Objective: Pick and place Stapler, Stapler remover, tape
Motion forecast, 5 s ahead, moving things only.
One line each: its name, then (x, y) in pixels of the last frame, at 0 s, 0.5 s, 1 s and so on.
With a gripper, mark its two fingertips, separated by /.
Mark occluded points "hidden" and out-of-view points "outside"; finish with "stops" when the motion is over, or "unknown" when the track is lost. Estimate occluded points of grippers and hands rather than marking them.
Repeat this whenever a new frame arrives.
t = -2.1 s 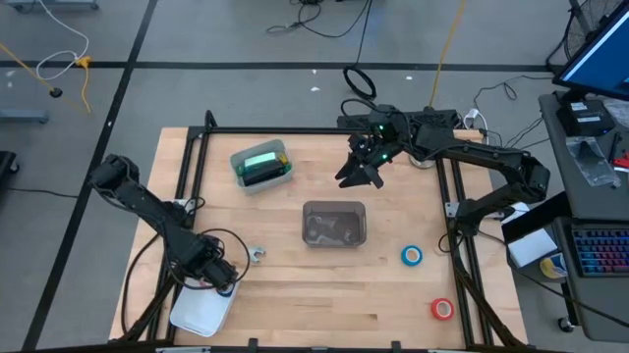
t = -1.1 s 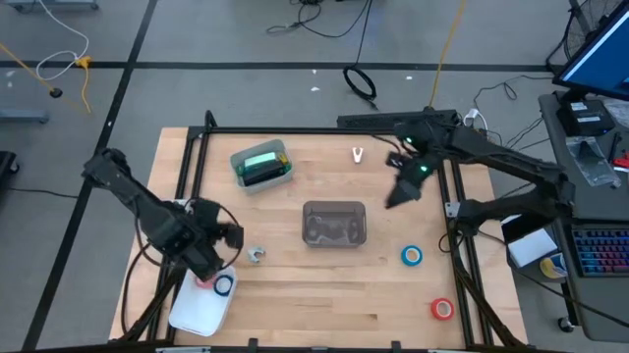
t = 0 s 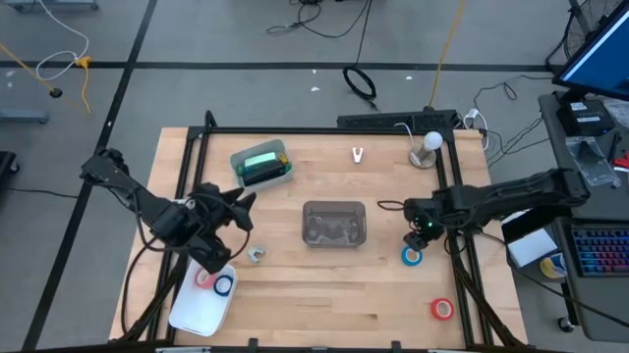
blue tape roll: (412, 256) (412, 255) (400, 237) (374, 211) (340, 191) (316, 187) (309, 185) (307, 186) (308, 192) hidden hidden
robot's left gripper: (244, 187)/(256, 192) (247, 187)/(259, 191) (248, 182)/(260, 184) (276, 185)/(287, 191) (300, 182)/(307, 193) (301, 183)/(307, 194) (302, 180)/(308, 190) (314, 189)/(318, 194) (311, 205)/(312, 207) (260, 253)/(261, 253) (206, 304)/(208, 305)
robot's right gripper: (415, 248)/(422, 243) (414, 251)/(421, 246) (410, 252)/(411, 251) (369, 212)/(369, 211) (337, 186)/(337, 185) (313, 183)/(313, 181) (304, 181)/(304, 179) (302, 183)/(302, 182) (309, 196)/(307, 190) (323, 208)/(323, 201) (324, 209)/(324, 202)

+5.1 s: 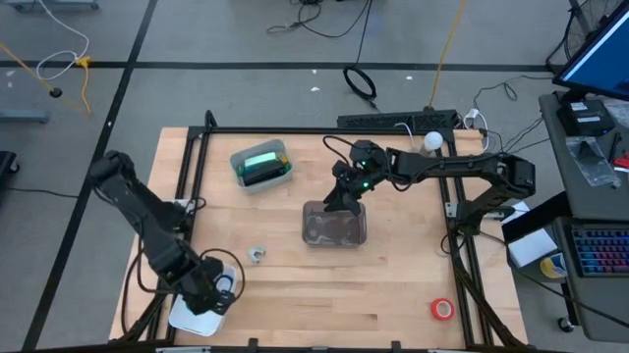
blue tape roll: hidden (198, 306) (199, 311) (204, 318) stops
red tape roll: (442, 309) (442, 309) (442, 309) (442, 309) (442, 309) (442, 309) (442, 309) (442, 307) (440, 304) (431, 294) (392, 257)
robot's left gripper: (207, 308)/(209, 308) (207, 312)/(209, 313) (199, 310)/(209, 314) (227, 296)/(236, 298) (266, 241)/(271, 245) (274, 217)/(280, 222) (276, 209)/(282, 214) (278, 210)/(285, 216) stops
robot's right gripper: (324, 209)/(324, 202) (324, 211)/(324, 204) (323, 210)/(323, 204) (335, 224)/(332, 220) (404, 256)/(407, 252) (435, 265)/(437, 255) (442, 300)/(442, 290) (445, 304)/(445, 294) (442, 298)/(444, 288) (433, 290)/(433, 288) (385, 259)/(385, 258)

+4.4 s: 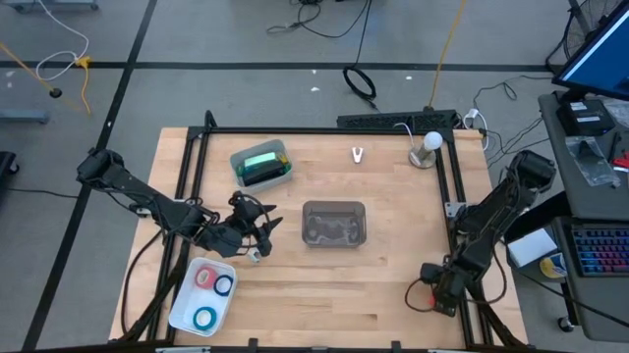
red tape roll: (439, 301) (400, 264) (360, 227) (330, 204) (316, 203) (308, 201) stops
robot's left gripper: (278, 207)/(284, 217) (278, 206)/(284, 217) (282, 191)/(289, 202) (293, 178)/(299, 191) (297, 182)/(302, 195) (298, 186)/(302, 200) (304, 187)/(307, 201) (307, 189)/(309, 203) (305, 192)/(306, 200) (307, 188)/(308, 197) (309, 191)/(309, 193)
robot's right gripper: (439, 292)/(439, 290) (395, 269)/(396, 268) (349, 209)/(349, 209) (320, 206)/(319, 206) (304, 207)/(303, 208) stops

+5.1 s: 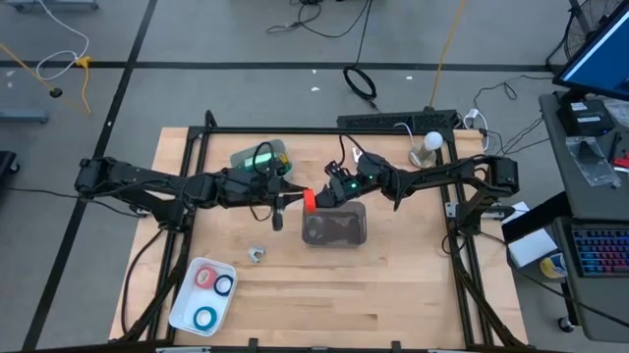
red tape roll: (310, 200) (270, 232) (230, 264) (198, 293) (197, 302) stops
robot's left gripper: (309, 191)/(309, 193) (273, 210)/(273, 212) (213, 264)/(214, 265) (192, 287)/(193, 288) (190, 297)/(192, 298) (185, 295)/(192, 300) (201, 295)/(208, 298) (233, 219)/(235, 223) (238, 192)/(243, 197) (245, 179)/(250, 184) (246, 181)/(248, 183)
robot's right gripper: (305, 203)/(305, 204) (315, 215)/(315, 217) (317, 210)/(313, 210) (319, 210)/(315, 210) (319, 209)/(315, 208) (319, 209)/(315, 209) (321, 202)/(315, 200) (329, 163)/(329, 159) (354, 147)/(356, 146) (359, 141)/(362, 140) (361, 141)/(369, 140)

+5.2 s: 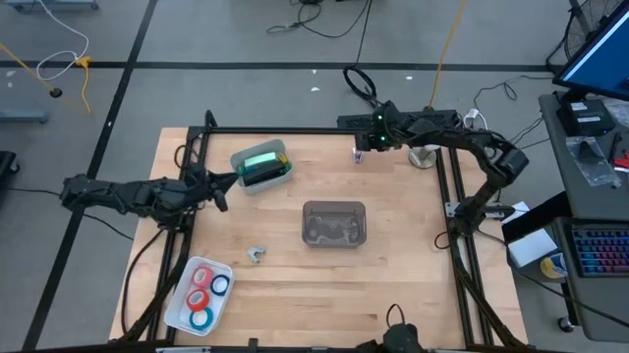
white and purple staple remover: (358, 155) (358, 155) (358, 154) (356, 161) (349, 189) (347, 216) (348, 222) stops
robot's left gripper: (239, 174)/(240, 176) (233, 171)/(234, 172) (233, 172)/(234, 173) (233, 172)/(234, 173) (233, 172)/(234, 173) (233, 172)/(234, 173) (234, 173)/(235, 174) (236, 174)/(237, 175) (246, 187)/(247, 190) (268, 228)/(268, 232) (266, 243)/(266, 247)
robot's right gripper: (359, 145)/(367, 145) (358, 149)/(366, 150) (358, 150)/(360, 151) (353, 148)/(354, 148) (347, 190)/(348, 189) (339, 214)/(339, 213) (345, 220)/(346, 219) (344, 223)/(345, 218) (341, 206)/(341, 202) (366, 162)/(368, 158) (391, 168)/(394, 165)

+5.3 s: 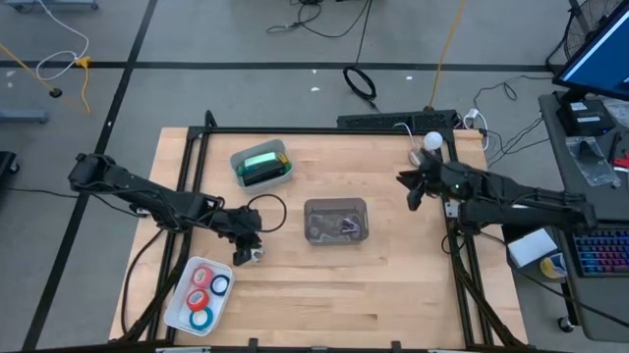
pale blue staple remover: (255, 254) (255, 254) (255, 254) (256, 253) (258, 252) (260, 252) (260, 253) (283, 224) (315, 216) (321, 226) (322, 228)
robot's left gripper: (262, 242)/(262, 247) (259, 243)/(260, 248) (259, 243)/(259, 248) (260, 245)/(259, 250) (262, 243)/(261, 248) (267, 249)/(266, 253) (266, 251)/(266, 252) (290, 220)/(290, 222) (322, 209)/(322, 211) (328, 219)/(328, 221) (329, 220)/(329, 222)
robot's right gripper: (397, 176)/(399, 173) (402, 179)/(404, 176) (390, 198)/(391, 195) (388, 204)/(388, 201) stops

